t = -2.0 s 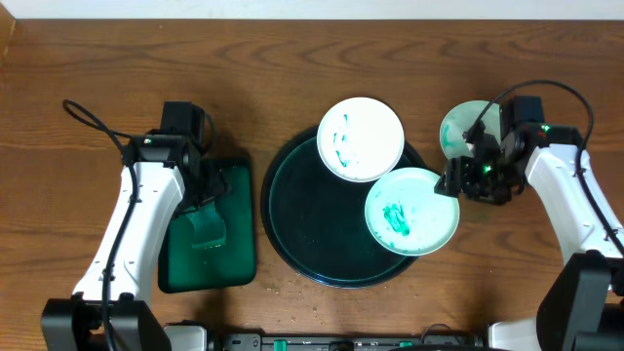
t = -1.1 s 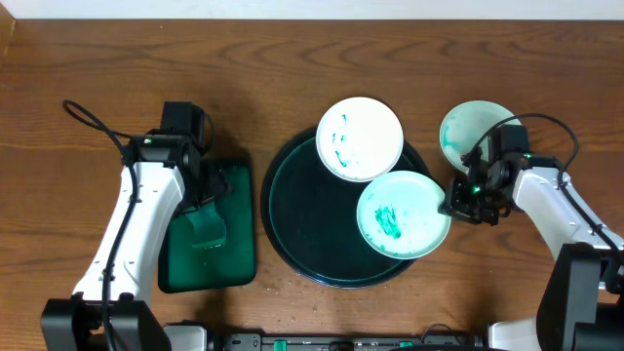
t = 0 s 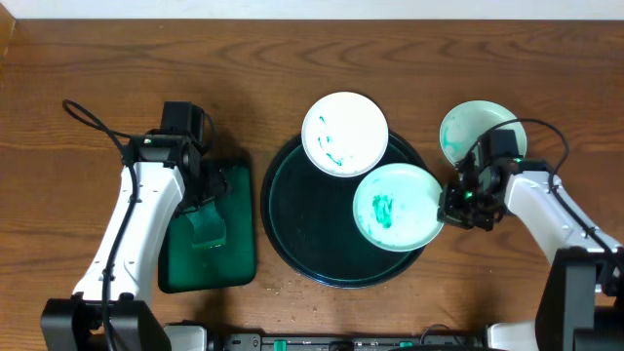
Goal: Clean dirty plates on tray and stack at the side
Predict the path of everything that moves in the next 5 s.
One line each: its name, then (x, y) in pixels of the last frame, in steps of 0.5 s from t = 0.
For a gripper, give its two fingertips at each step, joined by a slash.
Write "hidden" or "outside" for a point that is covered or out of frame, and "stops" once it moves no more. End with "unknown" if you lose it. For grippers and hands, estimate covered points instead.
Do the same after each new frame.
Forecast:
pale green plate: (399, 207) (366, 220) (357, 222) stops
green sponge: (207, 224) (207, 224) (207, 224) (207, 224) (207, 224) (206, 221) (200, 187) (183, 152) (177, 147) (177, 155) (194, 193)
robot's left gripper: (180, 200)/(218, 187) (180, 200)/(218, 187) (185, 199)/(213, 189) (194, 214)/(218, 207) (194, 220)/(215, 213) (206, 214)/(208, 213) (210, 187)/(212, 186) (187, 165)/(189, 164) (183, 162)/(185, 161) (182, 162)/(184, 161) (208, 218)/(210, 217)
robot's right gripper: (438, 218)/(438, 218) (408, 220)/(408, 220) (396, 222)/(396, 222) stops

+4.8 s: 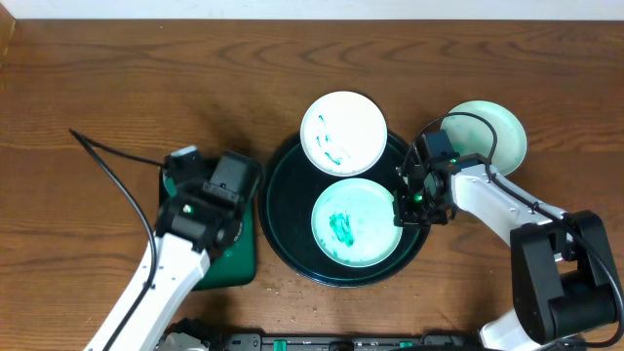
green sponge: (183, 179) (210, 214) (246, 227) (302, 216) (339, 217) (354, 220) (338, 222) (329, 220) (348, 221) (343, 213) (330, 209)
robot's left gripper: (191, 200)/(193, 199) (223, 231)/(225, 230) (242, 215)/(244, 214) (309, 204)/(311, 204) (338, 212)/(340, 212) (376, 223)/(378, 223) (329, 225)/(331, 224) (329, 216)/(331, 216) (365, 218)/(367, 218) (353, 212)/(355, 212) (318, 203)/(320, 203)

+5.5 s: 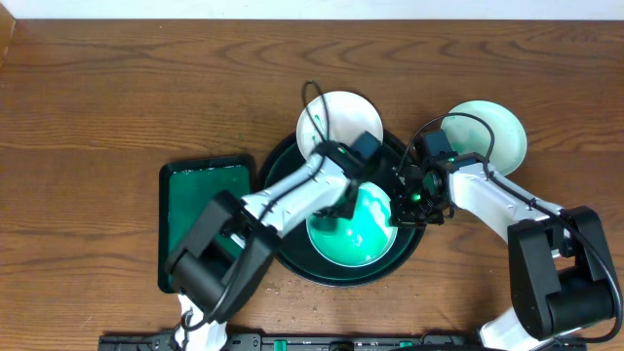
pale green plate: (352, 222) (352, 222) (352, 222) (352, 222) (352, 222) (354, 219) (361, 205) (368, 198) (377, 189) (386, 179) (388, 177)
green sponge: (329, 213) (345, 228) (357, 224) (333, 202) (267, 190) (209, 186) (211, 202) (213, 210) stops
robot's left gripper: (326, 208)/(328, 209) (348, 220)/(350, 222) (366, 213)/(368, 214) (335, 188)/(337, 188) (270, 167)/(272, 167) (198, 179)/(200, 179) (207, 203)/(209, 202) (207, 202)/(209, 201) (208, 196)/(210, 195) (208, 196)/(210, 195) (211, 204)/(213, 203)
robot's right gripper: (392, 224)/(392, 224) (392, 224)/(392, 224) (392, 224)/(392, 224) (392, 224)/(392, 224) (392, 223)/(392, 223) (392, 223)/(392, 223) (395, 207)/(395, 207) (411, 184)/(411, 184) (409, 171)/(409, 171) (406, 157)/(406, 157) (403, 155)/(403, 155)

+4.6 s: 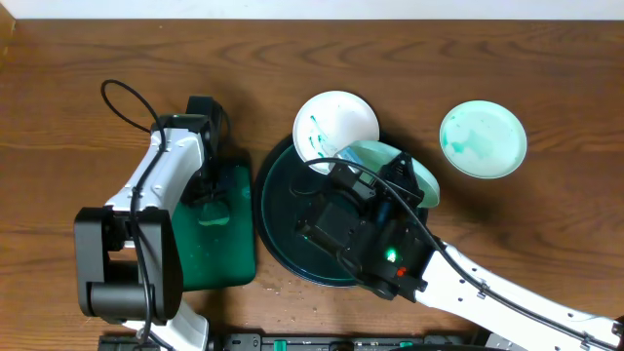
pale green plate: (388, 177) (388, 177) (385, 176) (377, 170) (371, 169) (366, 174) (359, 175) (449, 141) (506, 148) (500, 149) (490, 144)
robot's left gripper: (208, 196)/(211, 195) (210, 204)/(214, 203) (200, 210)/(226, 202) stops
robot's right gripper: (405, 156)/(405, 156) (403, 156)/(403, 156) (403, 155)/(403, 155) (391, 143)/(391, 143) (398, 141)/(398, 141) (380, 150)/(380, 150) (389, 163)/(389, 163) (506, 143)/(506, 143) (565, 167)/(565, 167) (533, 178)/(533, 178) (525, 160)/(533, 167)

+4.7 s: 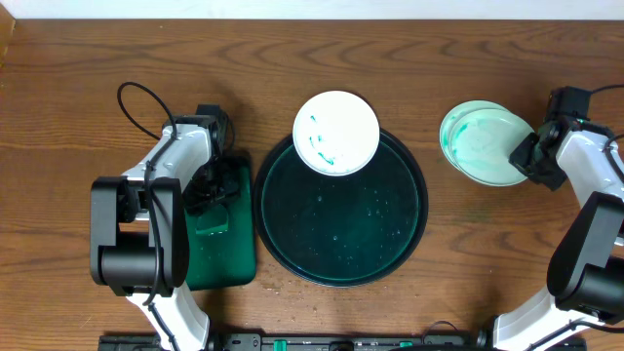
pale green plate: (493, 147) (487, 142) stops
white plate: (336, 134) (336, 134) (336, 134) (336, 134) (336, 134) (336, 134) (336, 134) (335, 137) (332, 142) (330, 166) (330, 194)
robot's right gripper: (532, 171)/(532, 171) (521, 152)/(534, 162) (506, 133)/(525, 143) (410, 119)/(432, 113) (373, 141)/(395, 133) (354, 122)/(375, 112) (371, 118)/(391, 109) (363, 122)/(371, 118) (366, 125)/(366, 125) (371, 148)/(371, 148) (370, 189)/(370, 189)

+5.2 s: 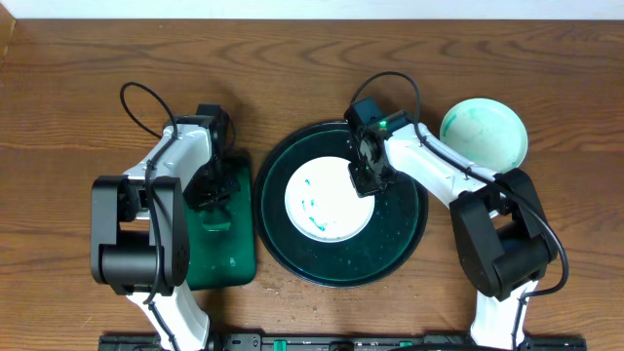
green sponge: (215, 211) (204, 212) (203, 214) (202, 217) (202, 199) (202, 180) (197, 156) (182, 145) stops
robot's left gripper: (215, 205)/(217, 204) (192, 206)/(215, 200) (192, 200)/(210, 196) (193, 212)/(210, 207) (201, 207)/(212, 204) (208, 201)/(210, 200) (202, 171)/(204, 170) (191, 159)/(193, 159) stops

